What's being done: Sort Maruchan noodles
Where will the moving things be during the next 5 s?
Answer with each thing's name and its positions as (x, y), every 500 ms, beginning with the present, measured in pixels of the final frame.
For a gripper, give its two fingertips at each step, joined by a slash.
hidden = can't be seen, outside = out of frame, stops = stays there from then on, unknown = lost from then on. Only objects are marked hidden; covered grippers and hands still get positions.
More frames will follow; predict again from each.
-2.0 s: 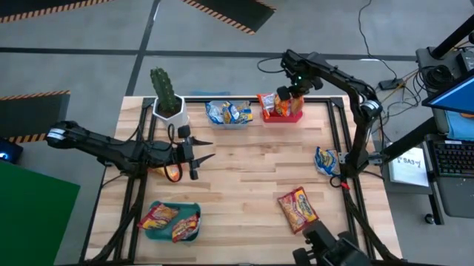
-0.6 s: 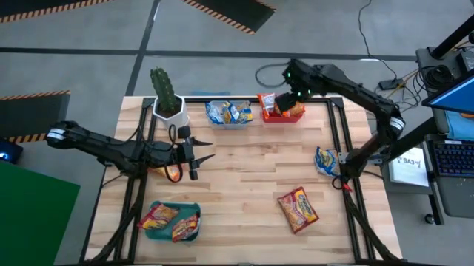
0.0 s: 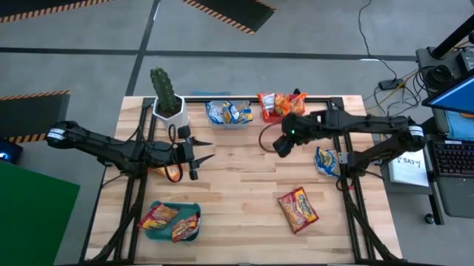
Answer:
dark red noodle packet: (298, 210) (298, 210) (273, 185) (248, 159) (233, 144) stops
robot's left gripper: (212, 144)/(214, 153) (212, 144)/(214, 153) (212, 144)/(214, 153) (213, 144)/(215, 153) (221, 154)/(223, 162) (233, 157)/(236, 165) (234, 153)/(237, 160) (235, 150)/(239, 159) (237, 148)/(240, 158) (237, 144)/(241, 154) (240, 149)/(243, 157)
robot's right gripper: (279, 142)/(285, 137) (281, 173)/(286, 167) (305, 218)/(308, 211) (254, 176)/(258, 168) (239, 168)/(242, 160) (244, 162)/(248, 155) (248, 168)/(250, 160) (260, 163)/(262, 156) (272, 161)/(274, 153) stops

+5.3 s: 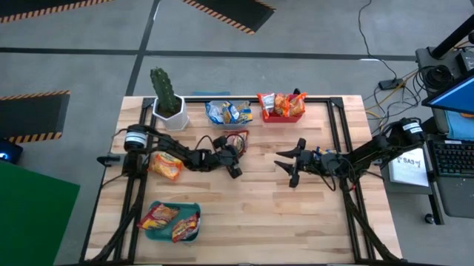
dark red noodle packet: (236, 145) (242, 154) (247, 161) (248, 165) (248, 168) (246, 169) (241, 170) (235, 174) (226, 179) (210, 187) (195, 195)
robot's left gripper: (241, 152)/(242, 154) (246, 164)/(246, 164) (247, 165)/(247, 165) (247, 167)/(247, 167) (250, 169)/(250, 169) (248, 168)/(248, 169) (232, 161)/(232, 162) (223, 159)/(223, 160) (219, 165)/(219, 166) (201, 159)/(201, 161) (192, 155)/(192, 156)
robot's right gripper: (274, 161)/(276, 154) (267, 164)/(269, 157) (262, 171)/(263, 161) (255, 173)/(256, 162) (247, 174)/(247, 164) (246, 170)/(246, 169) (245, 170)/(245, 169) (234, 174)/(235, 173) (226, 178)/(226, 177) (206, 191)/(205, 190) (188, 195)/(188, 194)

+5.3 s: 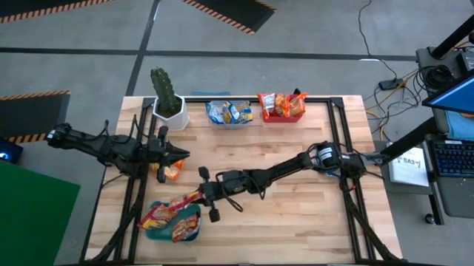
dark red noodle packet: (186, 200) (180, 210) (176, 218) (171, 223) (174, 222) stops
robot's left gripper: (190, 154)/(190, 155) (190, 153)/(190, 155) (190, 154)/(190, 155) (190, 154)/(190, 155) (194, 160)/(194, 161) (196, 173)/(196, 173) (189, 197)/(190, 198) (168, 225)/(173, 237) (162, 220)/(169, 231) (168, 213)/(175, 224) (175, 212)/(176, 213)
robot's right gripper: (186, 200)/(185, 199) (176, 217)/(176, 215) (178, 219)/(177, 218) (179, 220)/(177, 214) (196, 213)/(194, 208) (226, 200)/(225, 194) (248, 184)/(247, 178) (263, 177)/(262, 171) (259, 179)/(258, 172) stops

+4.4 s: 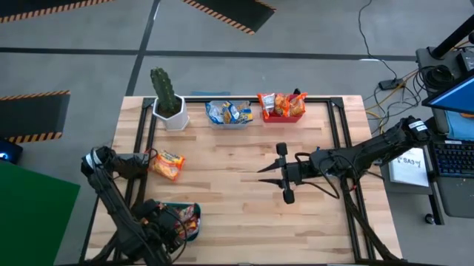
robot's left gripper: (168, 214)/(175, 224) (175, 213)/(176, 214) (187, 206)/(187, 206) (193, 210)/(193, 210) (196, 217)/(196, 217) (194, 224)/(197, 230) (193, 217)/(195, 224) (197, 189)/(199, 196) (182, 164)/(186, 169) (178, 161)/(183, 165) (176, 160)/(184, 166)

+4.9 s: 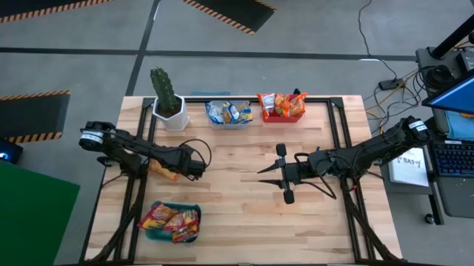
orange noodle packet: (166, 166) hidden hidden hidden (238, 184) (238, 182) (239, 180) (244, 170) (267, 129) (290, 89) (285, 99)
robot's left gripper: (176, 160)/(184, 166) (180, 161)/(184, 164) (218, 166)/(219, 166) (240, 182)/(240, 182) (240, 183)/(240, 183) (243, 183)/(243, 184) (243, 181)/(243, 184) (234, 165)/(233, 173) (224, 139)/(225, 147) stops
robot's right gripper: (259, 180)/(258, 174) (259, 180)/(258, 174) (259, 180)/(258, 174) (260, 181)/(259, 174) (257, 184)/(256, 172) (246, 190)/(245, 178) (245, 187)/(245, 185) (247, 174)/(247, 173) (269, 124)/(269, 123) (288, 91)/(288, 91) (283, 95)/(283, 95)

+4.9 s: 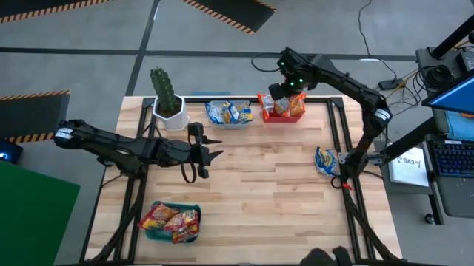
orange noodle packet: (286, 98) (282, 101) (281, 102) (280, 103) (278, 104) (278, 105) (278, 105) (276, 104) (272, 104) stops
robot's right gripper: (285, 94)/(285, 94) (282, 95)/(282, 95) (281, 93)/(281, 93) (280, 98)/(280, 98) (279, 101)/(279, 101) (279, 103)/(279, 103) (278, 103)/(278, 103) (274, 98)/(278, 97) (271, 102)/(272, 102) (273, 106)/(273, 106) (270, 100)/(273, 98)

